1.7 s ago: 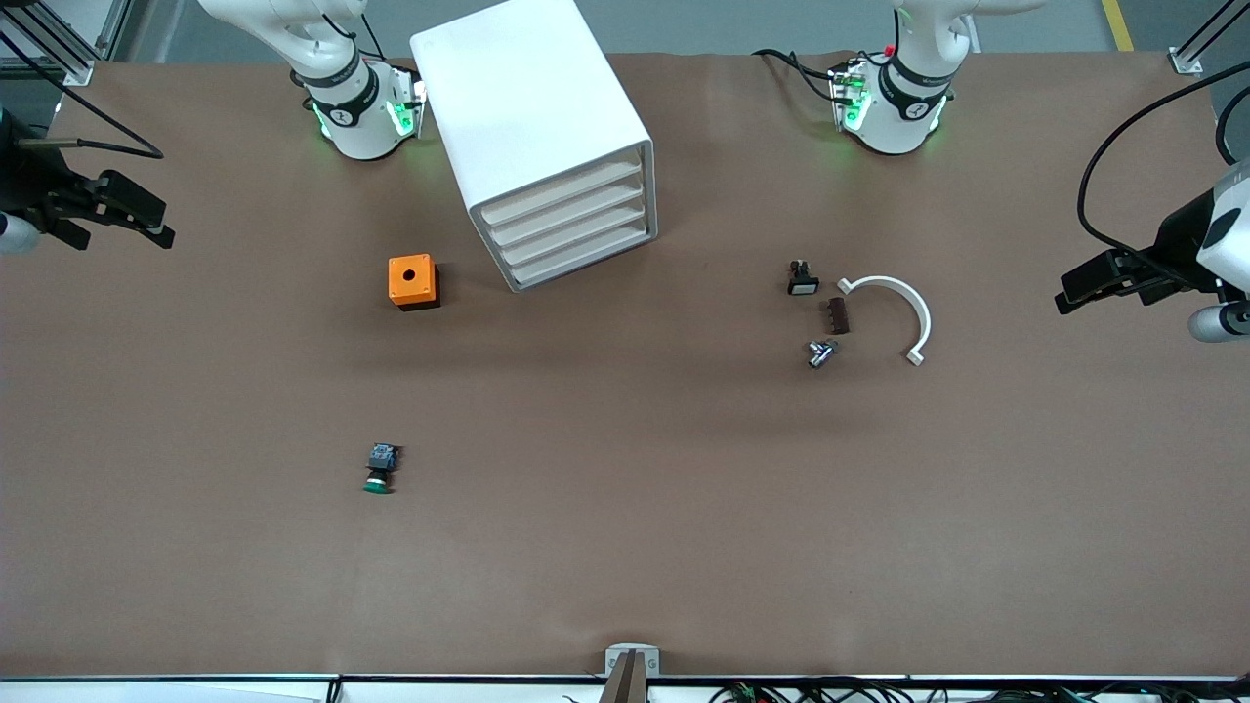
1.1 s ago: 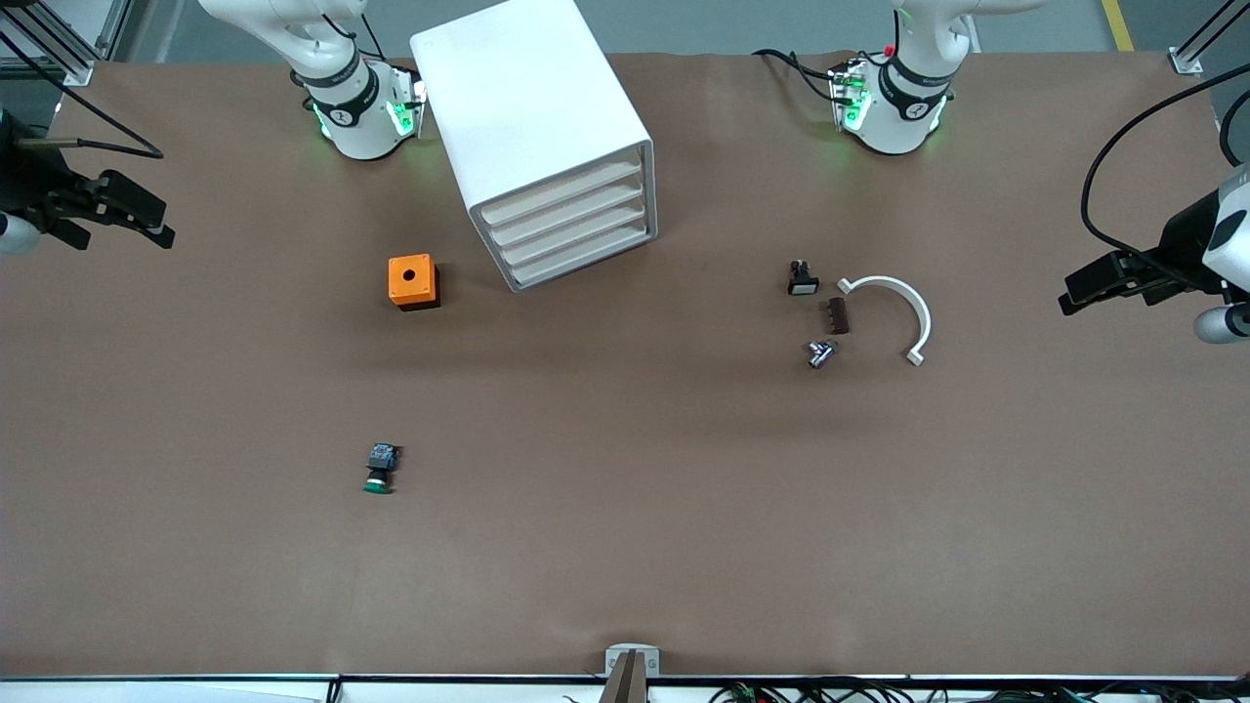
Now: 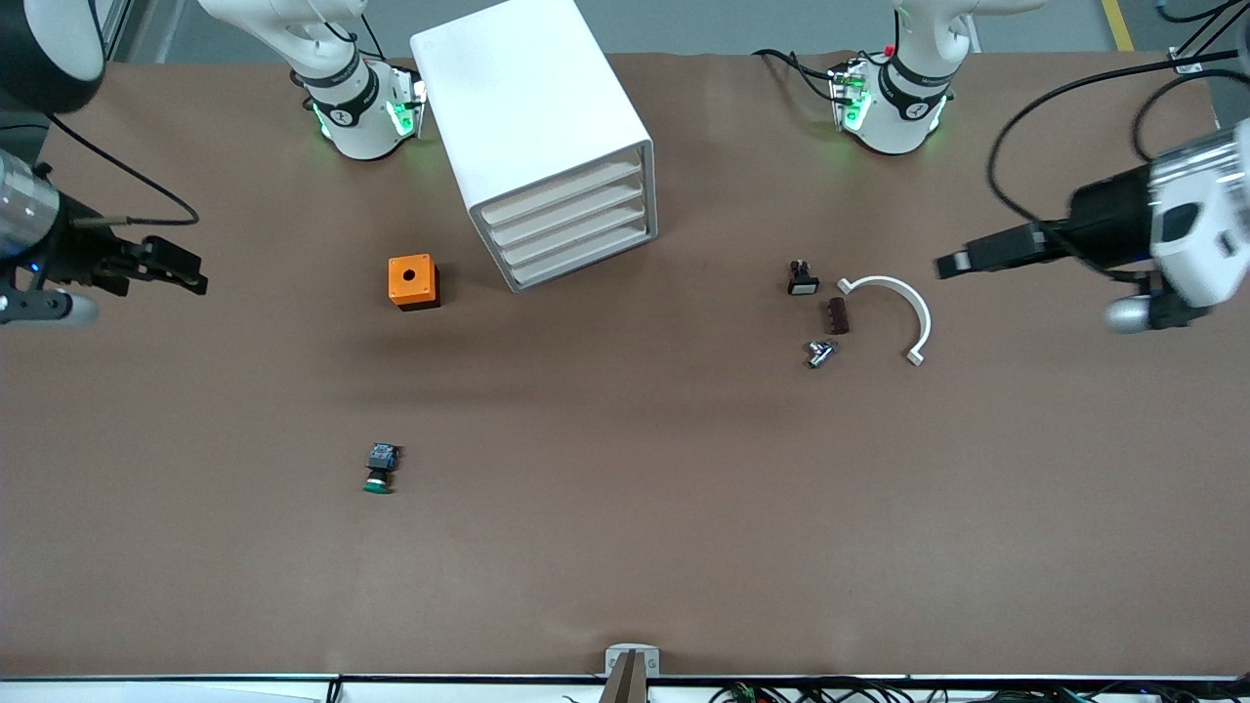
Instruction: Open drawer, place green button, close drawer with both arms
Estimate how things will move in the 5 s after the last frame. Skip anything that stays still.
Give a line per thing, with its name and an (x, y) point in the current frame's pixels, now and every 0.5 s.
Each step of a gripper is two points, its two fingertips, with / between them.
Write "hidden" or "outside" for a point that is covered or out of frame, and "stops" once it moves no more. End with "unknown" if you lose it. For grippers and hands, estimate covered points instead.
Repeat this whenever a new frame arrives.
robot's left gripper: (930, 271)/(976, 263) (776, 287)/(815, 262) (663, 328)/(700, 284) (628, 355)/(654, 299) (624, 355)/(637, 301) (624, 319)/(632, 272) (618, 280)/(621, 241) (610, 257)/(610, 235) (604, 241)/(603, 221) (602, 234)/(600, 216) (595, 209)/(593, 197)
robot's right gripper: (129, 288)/(201, 287) (141, 318)/(208, 320) (142, 324)/(209, 326) (150, 320)/(215, 329) (177, 313)/(241, 329) (182, 312)/(245, 328) (192, 310)/(255, 329) (235, 357)/(297, 372) (311, 437)/(366, 445) (348, 467)/(400, 470) (353, 472)/(401, 474)

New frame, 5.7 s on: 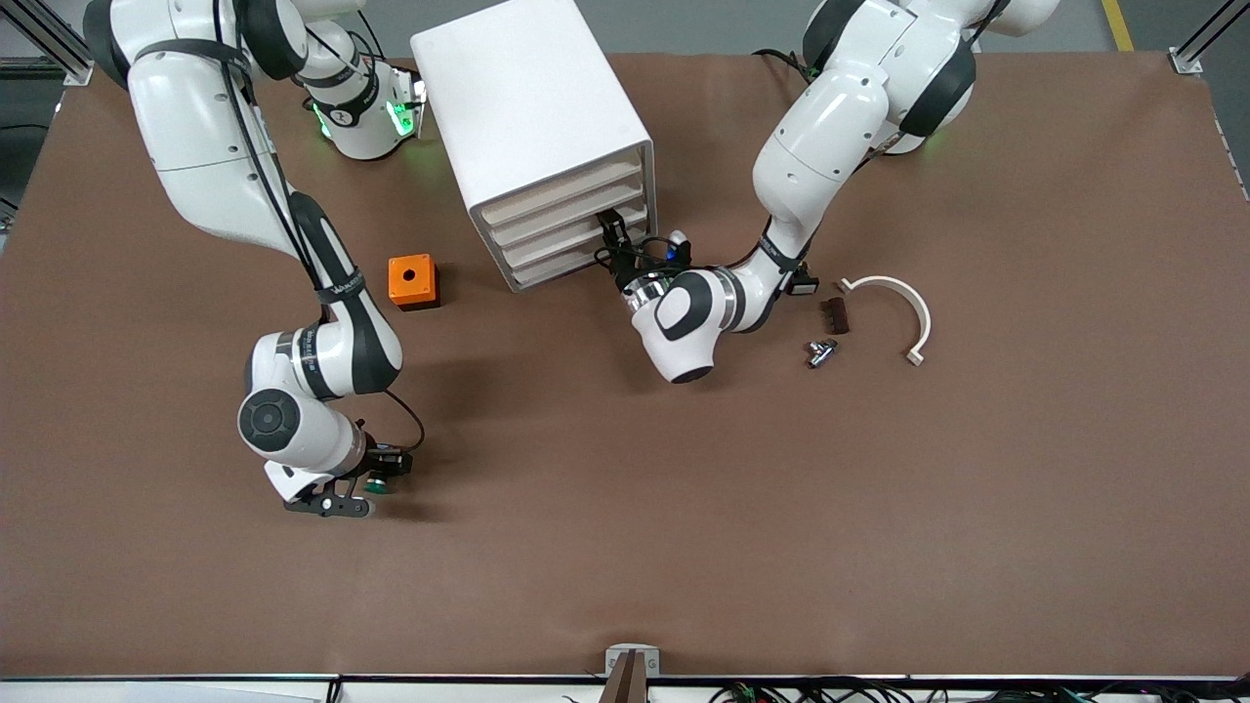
green push button: (381, 469) (380, 465) (391, 438) (438, 382) (502, 340) (566, 297) (601, 281) (624, 276) stops
white drawer: (553, 201) (562, 216) (581, 249) (592, 271) stops
robot's left gripper: (596, 205)/(596, 203) (610, 230)/(610, 228) (629, 263)/(629, 261) (650, 296)/(649, 288) (651, 335)/(661, 297) (675, 386)/(698, 336) (699, 416)/(728, 370) (711, 443)/(748, 404) (686, 435)/(731, 403) (670, 442)/(716, 413) (648, 426)/(694, 401)
robot's right gripper: (359, 465)/(399, 469) (372, 458)/(394, 460) (379, 429)/(401, 437) (442, 352)/(462, 365) (528, 294)/(546, 310) (580, 276)/(595, 291) (611, 268)/(624, 285) (628, 262)/(641, 279) (619, 264)/(642, 296) (557, 289)/(600, 325) (390, 326)/(448, 350)

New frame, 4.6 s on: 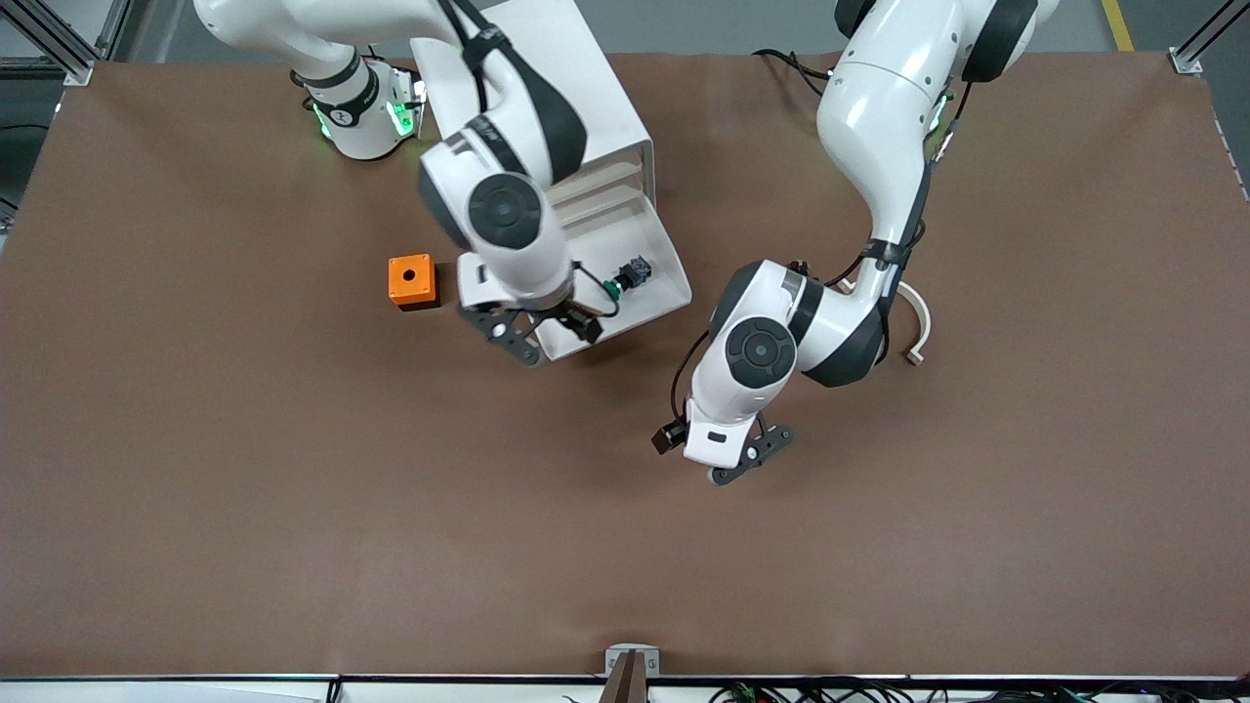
white drawer: (592, 271) (592, 271) (592, 271) (587, 264) (572, 240) (563, 222) (556, 206) stops
robot's left gripper: (669, 442)/(716, 413) (642, 422)/(689, 398) (603, 384)/(652, 366) (599, 345)/(647, 328) (587, 316)/(634, 297) (572, 298)/(618, 278) (555, 280)/(600, 259) (544, 268)/(588, 246) (534, 261)/(576, 237) (541, 295)/(584, 268) (592, 310)/(644, 279)
robot's right gripper: (540, 296)/(586, 330) (364, 329)/(423, 352) (210, 331)/(275, 341) (124, 297)/(194, 303) (120, 299)/(190, 303) (114, 301)/(185, 305) (86, 304)/(161, 308) (75, 279)/(153, 282) (69, 255)/(149, 257) (67, 267)/(146, 269) (64, 268)/(143, 267)

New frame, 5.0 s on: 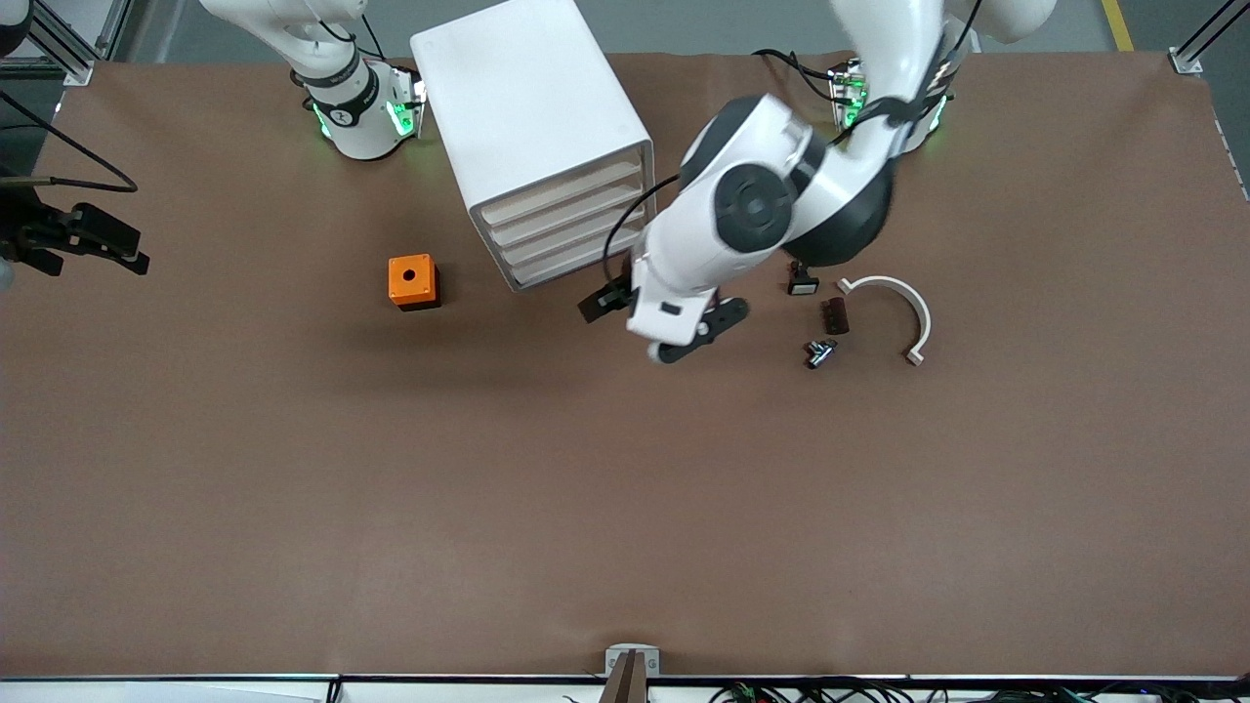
robot's left gripper: (592, 310)/(644, 279) (765, 271)/(828, 248) (926, 249)/(997, 236) (1072, 232)/(1144, 225) (1078, 260)/(1150, 252) (1074, 283)/(1146, 276) (1045, 293)/(1116, 290) (1050, 267)/(1127, 266) (1064, 256)/(1143, 254) (1081, 262)/(1163, 260) (1077, 273)/(1160, 270)

